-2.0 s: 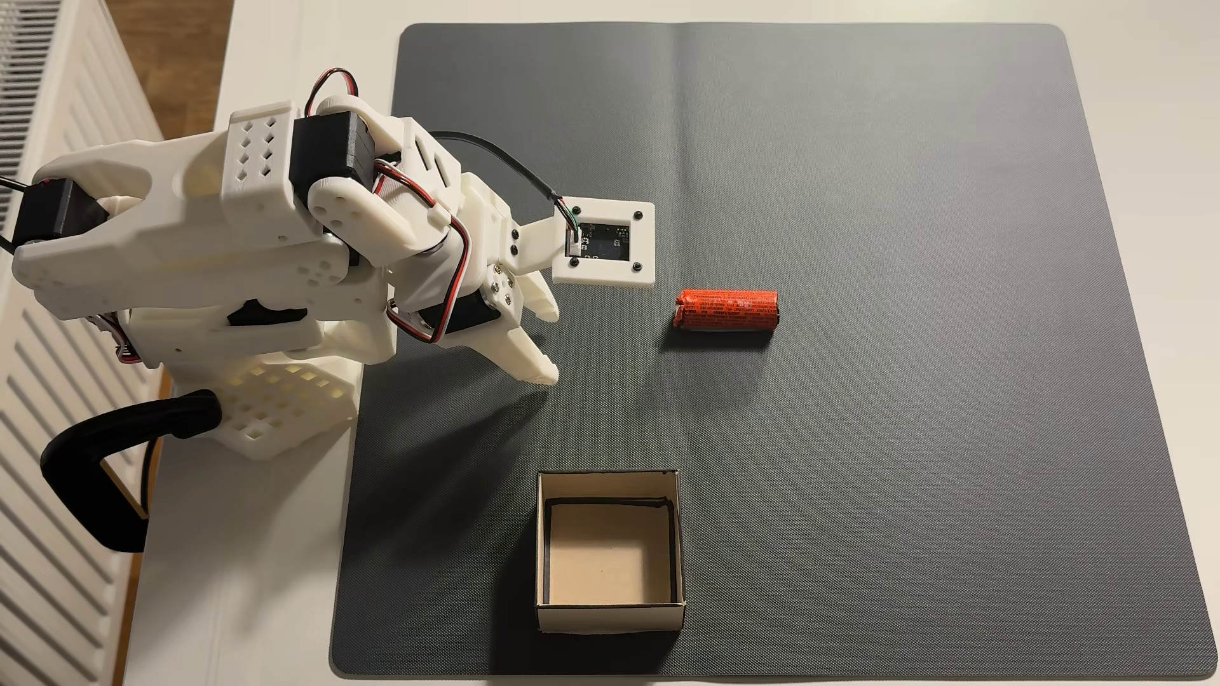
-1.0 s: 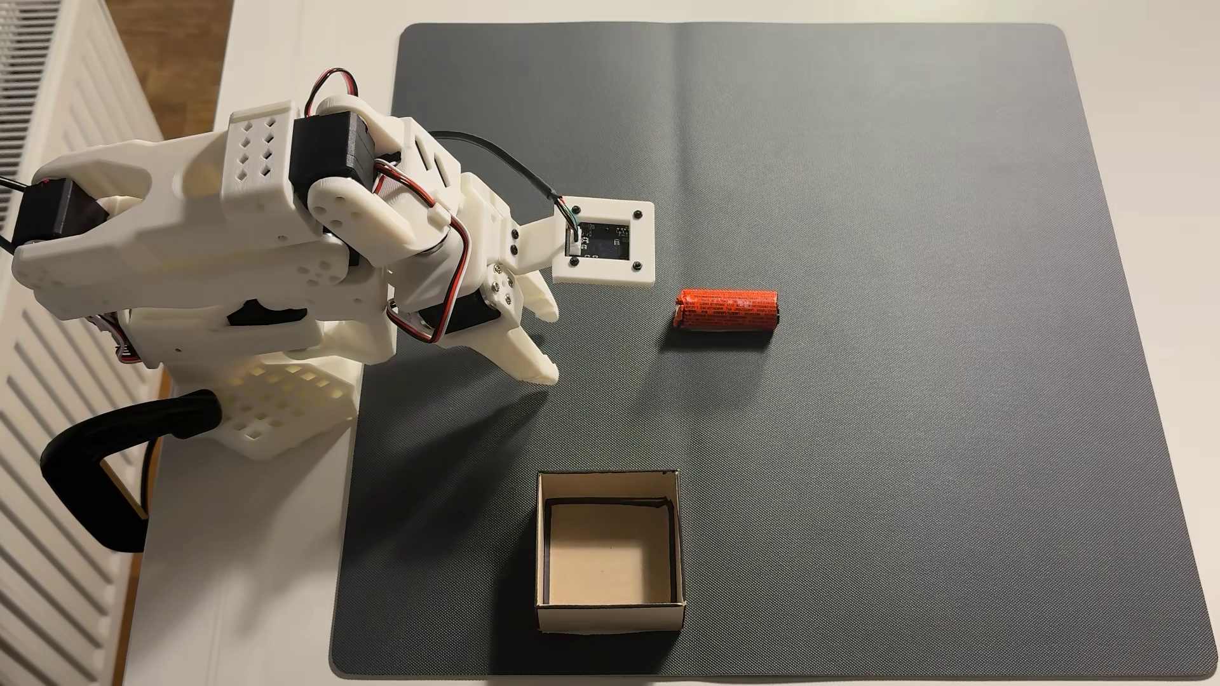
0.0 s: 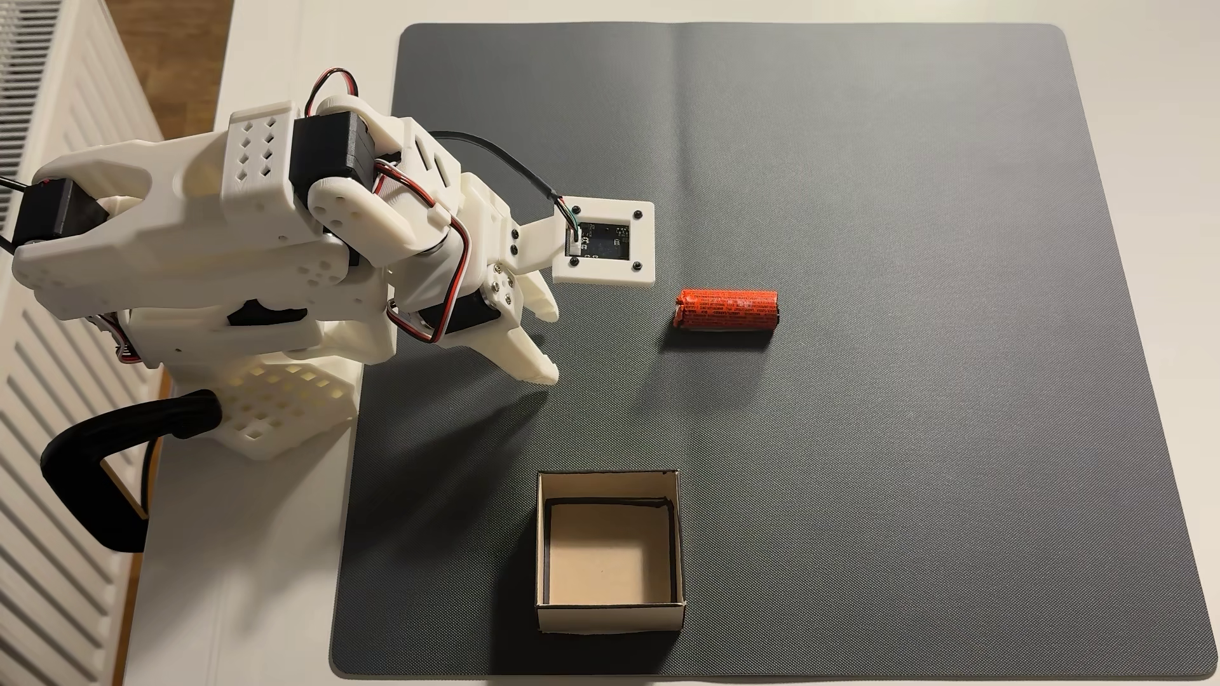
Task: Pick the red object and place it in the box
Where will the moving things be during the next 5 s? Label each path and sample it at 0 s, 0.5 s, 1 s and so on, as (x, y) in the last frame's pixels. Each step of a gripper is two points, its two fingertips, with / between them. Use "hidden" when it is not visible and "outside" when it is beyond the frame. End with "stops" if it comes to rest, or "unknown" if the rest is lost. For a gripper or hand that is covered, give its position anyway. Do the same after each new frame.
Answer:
gripper: (580, 341)/(544, 344) (580, 341)/(544, 344) (580, 341)/(544, 344) (627, 309)/(593, 316) (661, 280)/(631, 287) (675, 247)/(647, 254) (717, 261)/(684, 266) (760, 289)/(725, 292) (771, 302)/(714, 305) (764, 305)/(706, 309) (766, 310)/(744, 311)

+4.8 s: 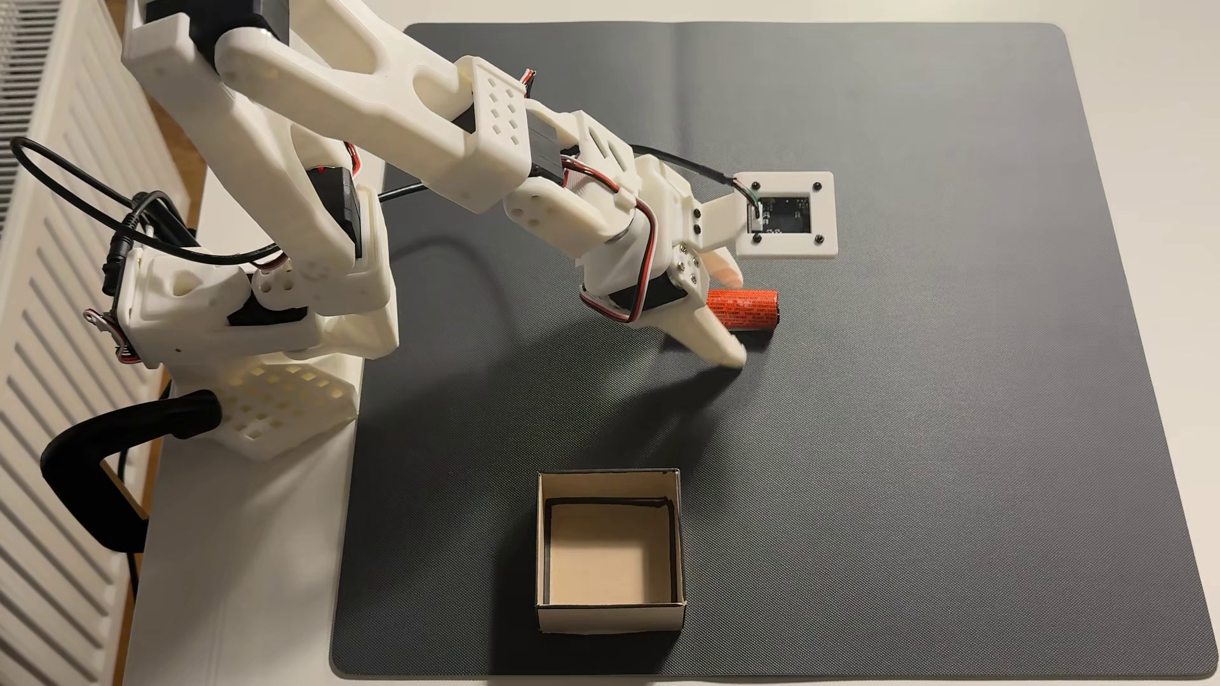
red cylinder: (726, 311) (726, 305) (725, 300) (697, 335) (630, 428) (586, 483) (589, 484) (583, 484) (595, 495) (602, 534) (602, 534)
gripper: (768, 311)/(720, 313) (768, 314)/(748, 315) (785, 275)/(764, 278) (736, 365)/(716, 364) (652, 486)/(637, 479) (618, 511)/(604, 503) (621, 510)/(608, 502) (618, 512)/(605, 504) (626, 516)/(608, 506) (646, 482)/(612, 467) (686, 344)/(648, 342)

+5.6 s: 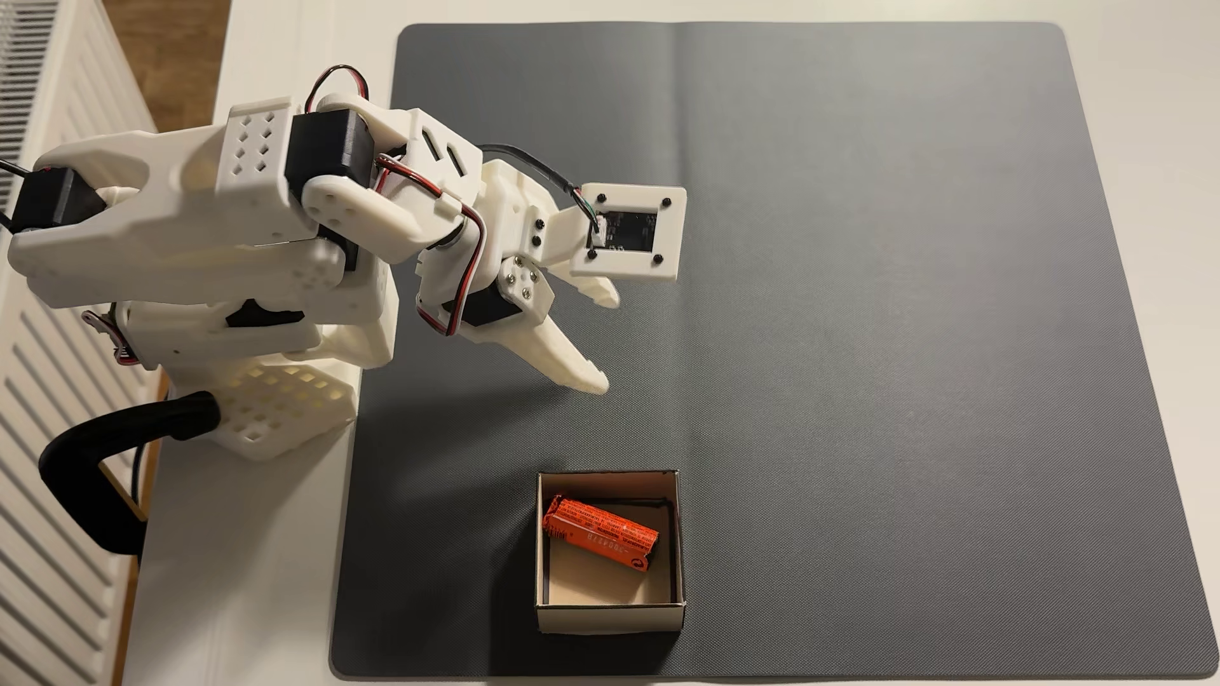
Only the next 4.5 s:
gripper: (644, 318)/(602, 319) (614, 318)/(568, 321) (586, 369)/(541, 362) (584, 369)/(538, 362) (582, 348)/(548, 346) (579, 348)/(579, 348) stops

